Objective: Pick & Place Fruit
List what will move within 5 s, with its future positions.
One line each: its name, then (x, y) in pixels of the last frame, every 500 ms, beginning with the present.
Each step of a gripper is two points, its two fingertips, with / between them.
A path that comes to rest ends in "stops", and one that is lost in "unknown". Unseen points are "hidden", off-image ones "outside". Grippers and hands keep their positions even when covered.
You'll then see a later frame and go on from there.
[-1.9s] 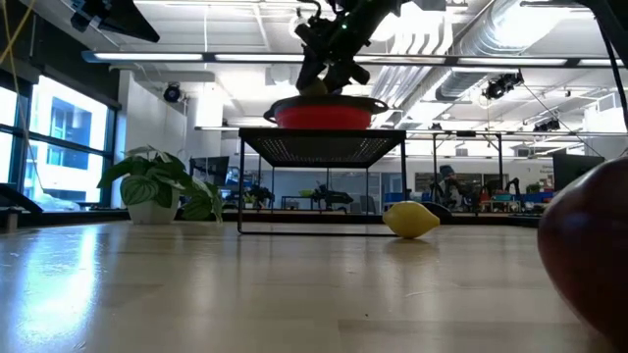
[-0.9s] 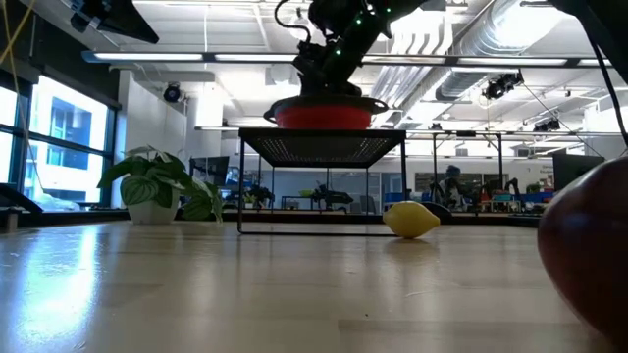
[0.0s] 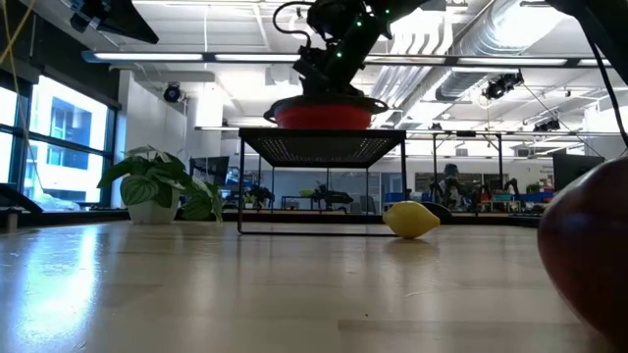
robot's right gripper: (301, 119)/(315, 123) (300, 119)/(315, 123) (299, 112)/(317, 117) (304, 52)/(320, 63) (335, 21)/(348, 35) (381, 29)/(395, 46) (427, 33)/(452, 47) (443, 13)/(473, 32) (514, 49)/(549, 57) (576, 121)/(618, 119) (571, 177)/(615, 176)

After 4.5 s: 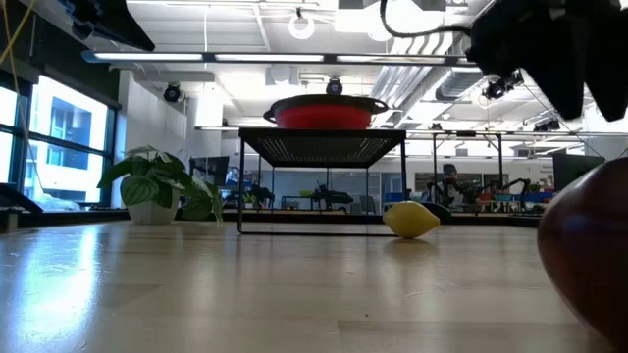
robot's right gripper: (576, 121)/(618, 119) (571, 177)/(615, 176) (576, 207)/(622, 205) (545, 207)/(592, 208) (542, 221)/(602, 224) (546, 221)/(610, 224) (546, 227)/(610, 229) (550, 237)/(618, 241) (554, 237)/(613, 241) (553, 237)/(609, 241) (547, 233)/(601, 241)

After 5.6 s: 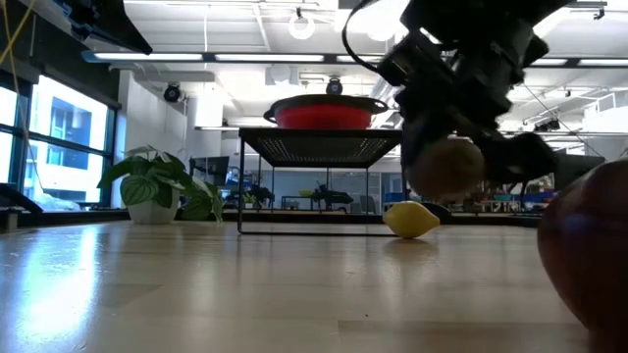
brown kiwi: (446, 170) (356, 86) hidden hidden (304, 11) (314, 39) (314, 85) hidden hidden hidden hidden
robot's right gripper: (408, 167)/(448, 200) (327, 72)/(350, 121) outside/(300, 25) outside outside (308, 28)/(324, 45) (298, 82)/(317, 92) (299, 99)/(318, 105) (297, 105)/(318, 110) (296, 103)/(317, 108) (308, 20)/(327, 32)

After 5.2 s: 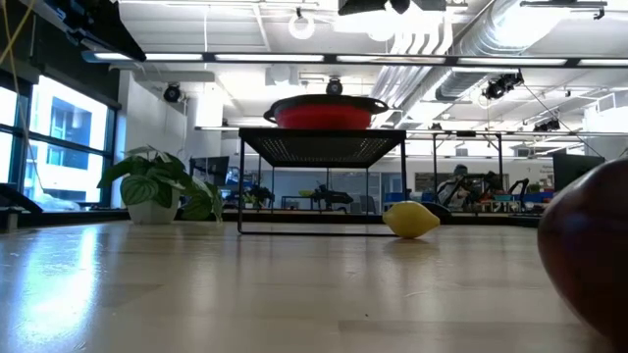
robot's right gripper: outside/(338, 14) outside/(380, 20) outside/(412, 8) outside/(453, 2) outside/(465, 18) (440, 69)/(454, 83) (413, 142)/(436, 143) (390, 155)/(422, 155) (390, 194)/(421, 186) (400, 194)/(427, 184) (444, 185)/(460, 170)

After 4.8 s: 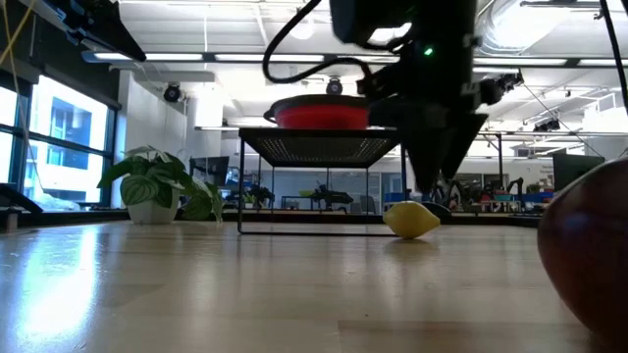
robot's right gripper: (429, 191)/(449, 176) (456, 143)/(470, 136) (468, 79)/(475, 91) (459, 129)/(465, 141) (441, 181)/(447, 184) (419, 190)/(431, 196) (401, 219)/(418, 220) (393, 225)/(411, 227) (396, 225)/(410, 227) (399, 227)/(410, 228) (398, 220)/(410, 229)

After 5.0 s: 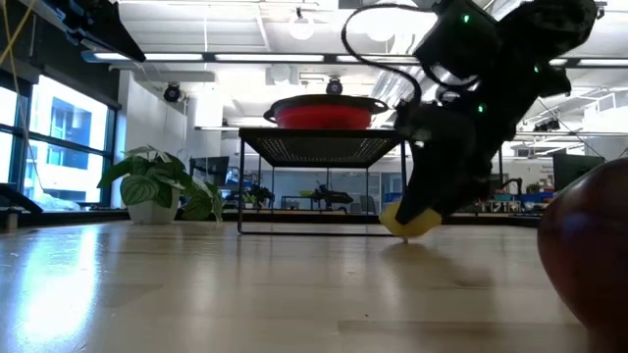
yellow lemon: (409, 219) (370, 109) (338, 15) (337, 7) (343, 21) (342, 42) (343, 75) hidden hidden hidden hidden
robot's right gripper: (398, 220)/(410, 229) (358, 101)/(369, 127) (324, 7)/(337, 33) outside/(336, 8) (331, 24)/(346, 36) (320, 12)/(333, 28) (328, 61)/(341, 71) (334, 106)/(346, 110) (339, 116)/(350, 117) (331, 112)/(343, 114) (332, 112)/(347, 113)

